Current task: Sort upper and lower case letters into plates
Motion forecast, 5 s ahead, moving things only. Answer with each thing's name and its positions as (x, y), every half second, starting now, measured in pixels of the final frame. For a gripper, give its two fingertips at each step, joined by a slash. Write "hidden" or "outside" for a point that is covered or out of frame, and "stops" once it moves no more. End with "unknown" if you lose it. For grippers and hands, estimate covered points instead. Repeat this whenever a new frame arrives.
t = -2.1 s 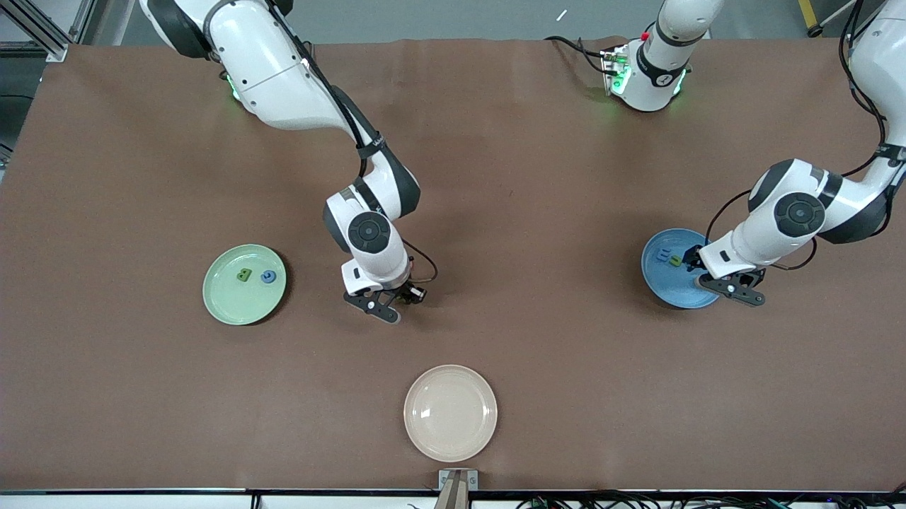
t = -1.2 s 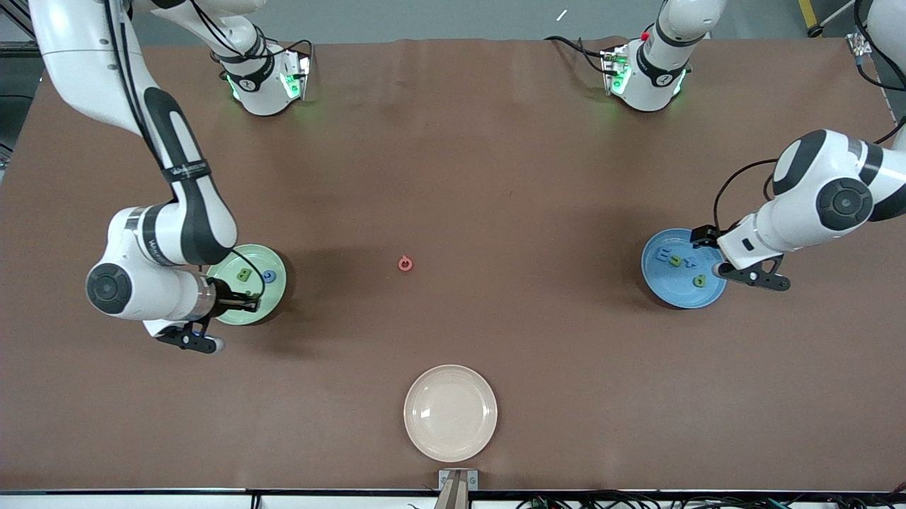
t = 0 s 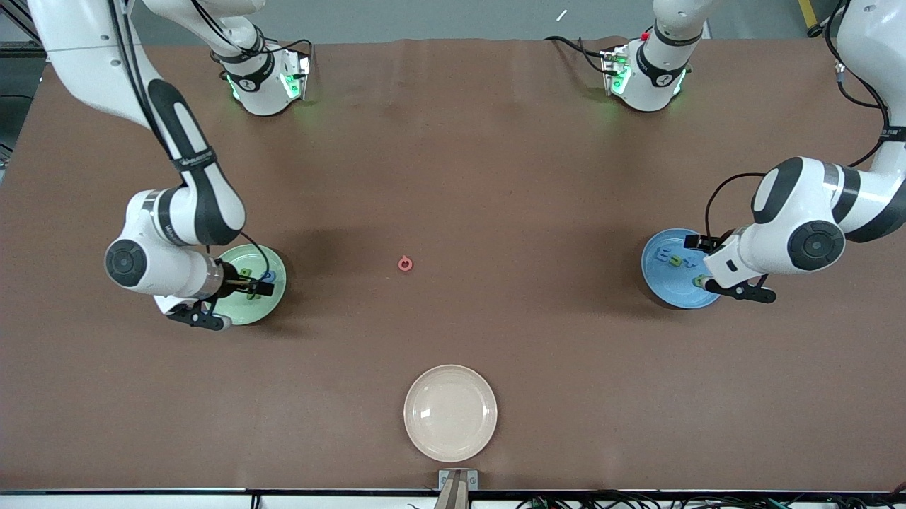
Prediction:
robot's left gripper: (693, 246)/(734, 253) (711, 237)/(757, 241) (737, 219)/(786, 221) (771, 209)/(825, 210) (793, 204)/(851, 205) (785, 219)/(845, 222) (788, 221)/(848, 224) (790, 221)/(850, 223) (798, 212)/(859, 216) (805, 191)/(868, 194) (803, 191)/(866, 194)
robot's right gripper: (237, 281)/(271, 289) (326, 265)/(362, 270) (377, 260)/(411, 263) (389, 255)/(421, 258) (393, 262)/(420, 265) (399, 265)/(414, 266) (375, 276)/(388, 278) (286, 277)/(301, 278) (247, 271)/(261, 271) stops

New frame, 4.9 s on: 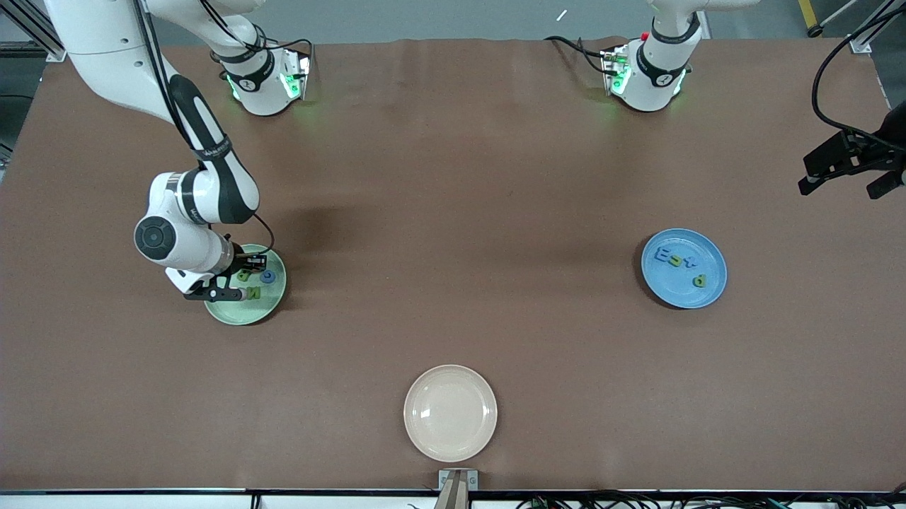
robot's right gripper: (247, 266)/(261, 266) (248, 266)/(261, 266) (244, 266)/(265, 266) (201, 259)/(241, 260) (132, 251)/(177, 251) (87, 242)/(138, 242) (45, 234)/(100, 237) (58, 230)/(111, 231) (59, 216)/(112, 217) (72, 207)/(126, 205) (67, 200)/(123, 198)

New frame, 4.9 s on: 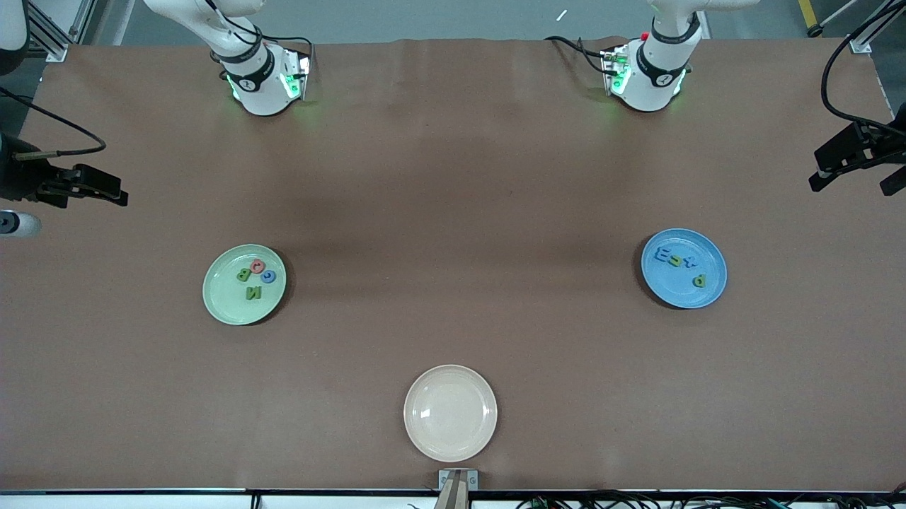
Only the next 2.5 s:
robot's left gripper: (814, 188)/(880, 191) (810, 187)/(876, 191) (808, 188)/(873, 192) (808, 189)/(873, 192) (807, 188)/(872, 192) (797, 180)/(861, 184)
robot's right gripper: (69, 202)/(125, 200) (53, 188)/(111, 187) (46, 168)/(104, 166) (40, 157)/(99, 156) stops

